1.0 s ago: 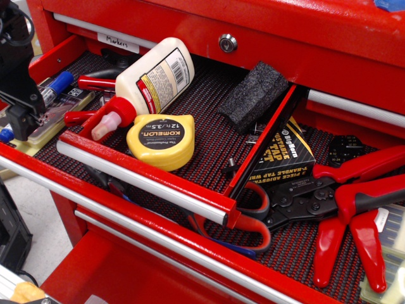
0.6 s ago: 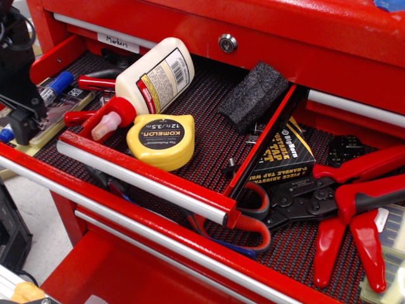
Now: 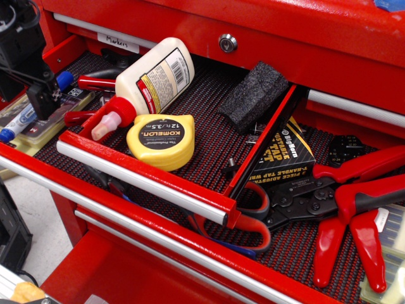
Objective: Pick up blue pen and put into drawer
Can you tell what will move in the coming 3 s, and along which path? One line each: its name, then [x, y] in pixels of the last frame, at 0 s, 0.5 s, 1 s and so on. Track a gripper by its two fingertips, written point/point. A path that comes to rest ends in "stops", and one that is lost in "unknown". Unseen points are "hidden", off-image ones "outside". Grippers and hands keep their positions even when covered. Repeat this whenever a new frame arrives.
blue and white marker pen: [36, 106] [40, 105] [46, 105] [78, 63] [132, 31] [200, 92] [202, 140]
black foam block: [254, 97] [254, 97] [254, 97] [254, 97] [254, 97] [244, 101] [213, 113]
black robot gripper: [8, 101]/[44, 119] [11, 111]/[39, 128] [18, 120]/[36, 134] [48, 74]/[67, 87] [108, 43]/[130, 54] [178, 91]/[212, 102] [171, 91]/[224, 107]

